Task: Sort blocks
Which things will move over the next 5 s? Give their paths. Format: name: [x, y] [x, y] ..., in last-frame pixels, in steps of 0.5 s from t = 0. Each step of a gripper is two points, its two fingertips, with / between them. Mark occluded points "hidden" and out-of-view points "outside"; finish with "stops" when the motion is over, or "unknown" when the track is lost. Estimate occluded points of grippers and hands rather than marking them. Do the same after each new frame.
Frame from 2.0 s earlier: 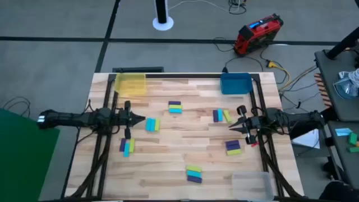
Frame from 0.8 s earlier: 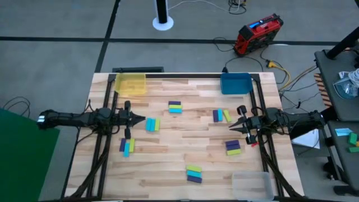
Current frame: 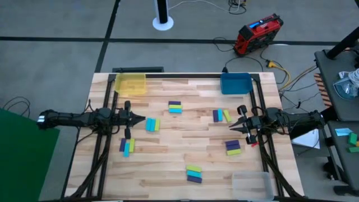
left gripper: [145, 117]/[145, 118] [145, 117]/[145, 118] [145, 117]/[145, 118] [145, 117]/[145, 118] [144, 114]/[144, 115] [141, 110]/[141, 111] [140, 105]/[140, 106] [142, 107]/[141, 109] [137, 123]/[134, 125] [145, 127]/[140, 127] [149, 128]/[143, 128]
right gripper: [228, 127]/[229, 130] [228, 127]/[229, 130] [228, 127]/[229, 130] [228, 127]/[229, 130] [230, 123]/[231, 126] [233, 113]/[234, 115] [234, 110]/[234, 113] [231, 111]/[231, 114] stops

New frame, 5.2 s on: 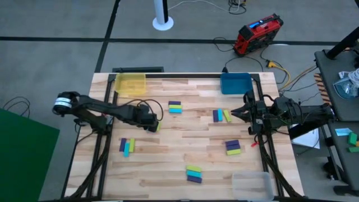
left gripper: [150, 128]/[145, 129] [150, 128]/[144, 128] [150, 128]/[144, 128] [150, 128]/[143, 127] [149, 127]/[141, 126] [150, 127]/[142, 126] [150, 127]/[143, 127] [150, 127]/[144, 127] [149, 127]/[144, 127] [147, 124]/[142, 124] [142, 111]/[137, 111]

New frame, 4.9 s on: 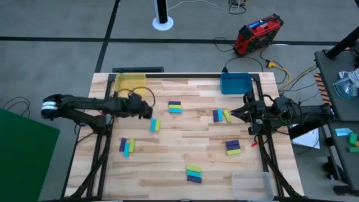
left gripper: [144, 117]/[139, 117] [136, 93]/[131, 93] [132, 85]/[128, 85] [134, 87]/[128, 86] [135, 87]/[127, 86] [145, 98]/[139, 95] [152, 115]/[146, 114] [152, 123]/[147, 124] stops
right gripper: [231, 111]/[231, 114] [231, 111]/[231, 114] [231, 111]/[231, 114] [231, 111]/[231, 114] [231, 111]/[231, 114] [232, 109]/[233, 112] [234, 105]/[234, 108] [228, 102]/[228, 104] [224, 107]/[222, 110] [231, 114]/[226, 118] [232, 115]/[225, 118]

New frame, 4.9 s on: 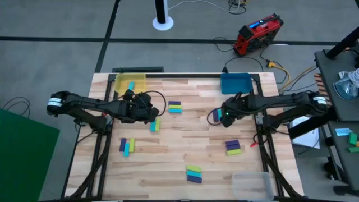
lime green block: hidden [227, 116] [227, 116] [227, 116] [226, 115] [224, 109] [217, 93] [219, 77] [223, 75] [228, 82] [240, 84]
left gripper: [150, 123]/[145, 123] [150, 123]/[145, 123] [150, 123]/[145, 123] [150, 123]/[145, 123] [150, 123]/[145, 123] [151, 120]/[146, 120] [154, 104]/[151, 104] [149, 86]/[146, 86] [145, 76]/[141, 77] [142, 73]/[137, 74] [139, 71]/[134, 72]
right gripper: [232, 115]/[225, 118] [232, 114]/[224, 118] [232, 116]/[223, 118] [230, 116]/[224, 118] [229, 115]/[224, 117] [227, 109]/[222, 111] [220, 93]/[216, 95] [223, 77]/[218, 80] [226, 75]/[222, 76] [231, 81]/[226, 81] [242, 83]/[237, 82]

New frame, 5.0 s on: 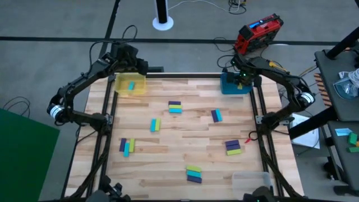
lime green block: [240, 84] [235, 82] [231, 85] [231, 85] hidden [231, 85] stops
left gripper: [139, 71]/[134, 72] [137, 69]/[132, 70] [137, 69]/[132, 70] [142, 72]/[137, 73] [144, 88]/[139, 86] [146, 103]/[140, 101] [145, 111]/[140, 109] [146, 112]/[140, 111] [146, 110]/[140, 110] [146, 112]/[140, 111] [158, 112]/[154, 113]
right gripper: [242, 83]/[237, 82] [238, 81]/[233, 80] [240, 80]/[231, 78] [231, 76]/[224, 77] [226, 100]/[219, 103] [226, 109]/[220, 111] [226, 111]/[220, 114] [226, 112]/[219, 114] [228, 114]/[222, 117] [228, 116]/[222, 120] [226, 119]/[222, 123]

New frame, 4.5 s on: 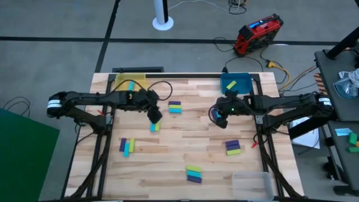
left gripper: [146, 112]/[140, 111] [158, 112]/[154, 113] [170, 112]/[169, 116] [168, 119]/[165, 121] [165, 125]/[160, 126] [163, 129]/[158, 129] stops
right gripper: [228, 116]/[222, 120] [226, 119]/[222, 123] [225, 122]/[221, 127] [221, 142]/[220, 148] [211, 158]/[212, 164] [202, 165]/[202, 171] [197, 167]/[196, 174] [195, 166]/[194, 172] [194, 164]/[194, 171] [194, 163]/[194, 169] [194, 162]/[194, 167]

